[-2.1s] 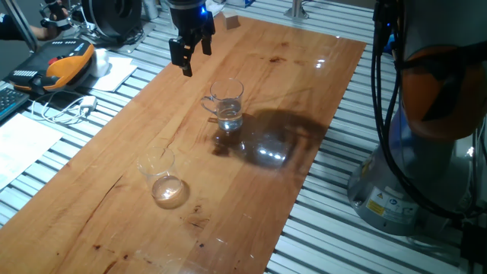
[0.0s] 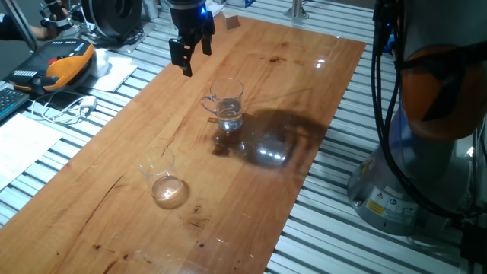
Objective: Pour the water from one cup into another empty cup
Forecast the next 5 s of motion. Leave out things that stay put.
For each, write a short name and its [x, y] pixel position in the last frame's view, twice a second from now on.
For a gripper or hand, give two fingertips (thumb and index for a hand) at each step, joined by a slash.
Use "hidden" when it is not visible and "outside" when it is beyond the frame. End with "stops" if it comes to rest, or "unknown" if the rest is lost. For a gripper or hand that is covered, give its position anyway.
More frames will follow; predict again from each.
human hand: [55, 18]/[67, 11] [55, 18]/[67, 11] [55, 18]/[67, 11] [55, 18]/[67, 11] [55, 18]/[67, 11] [55, 18]/[67, 11] [55, 17]/[67, 11] [54, 15]/[67, 10] [52, 13]/[66, 8] [51, 10]/[64, 5] [50, 8]/[63, 4]
gripper: [188, 74]/[207, 55] [188, 74]/[207, 55] [188, 74]/[207, 55] [193, 74]/[204, 59] [197, 72]/[202, 65] [200, 69]/[200, 69] [200, 69]/[200, 69] [200, 69]/[200, 69] [199, 68]/[199, 68] [196, 59]/[196, 59] [195, 57]/[195, 57]

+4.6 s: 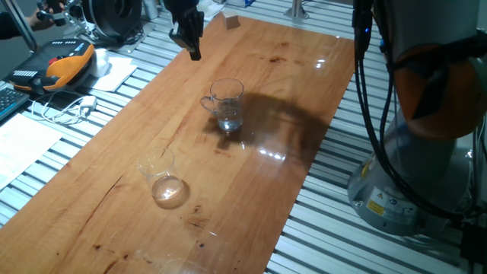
gripper: [196, 59]/[196, 59] [195, 57]/[195, 57] [195, 57]/[195, 57] [195, 57]/[195, 57] [195, 57]/[195, 57] [198, 55]/[198, 55] [198, 60]/[198, 60] [195, 66]/[195, 66] [194, 73]/[195, 72] [192, 81]/[195, 78] [192, 85]/[196, 79]

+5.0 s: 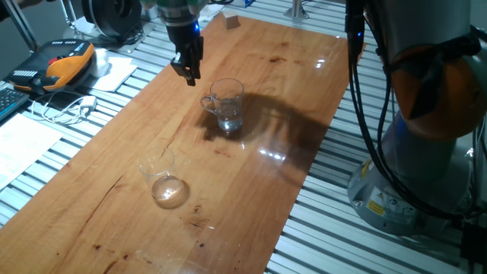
human hand: outside outside [40, 1]/[50, 1] [41, 2]/[52, 1] [43, 2]/[54, 1] [44, 2]/[56, 1] [45, 2]/[58, 1] stops
gripper: [192, 85]/[196, 79] [192, 89]/[197, 82] [195, 93]/[199, 86] [198, 95]/[202, 88] [200, 98]/[204, 91] [203, 100]/[207, 93] [205, 103]/[208, 96] [206, 105]/[209, 98] stops

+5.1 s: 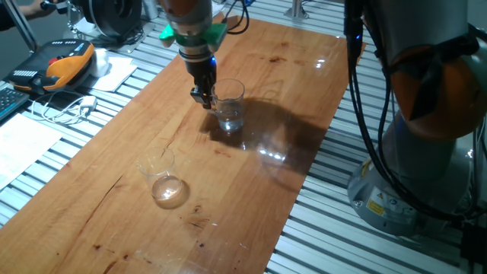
clear glass mug with handle: [228, 105] [228, 105] [228, 105] [226, 102] [223, 98] [219, 95] [213, 93] [206, 92] [201, 94] [196, 95] [191, 97]
gripper: [207, 108]/[211, 101] [208, 107]/[210, 102] [208, 107]/[210, 103] [207, 104]/[209, 100] [204, 98]/[206, 94] [200, 95]/[203, 91] [195, 93]/[198, 89] [187, 93]/[191, 88] [183, 94]/[186, 88] [176, 96]/[180, 90] [174, 97]/[178, 91]

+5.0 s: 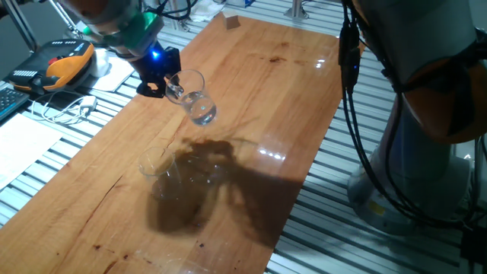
clear glass mug with handle: [191, 97] [186, 99] [182, 103] [179, 105] [177, 107] [177, 108] [176, 108] [177, 110] [177, 111] stops
gripper: [174, 97]/[179, 91] [170, 99]/[174, 93] [165, 102]/[170, 96] [162, 104]/[166, 97] [161, 105]/[164, 98] stops

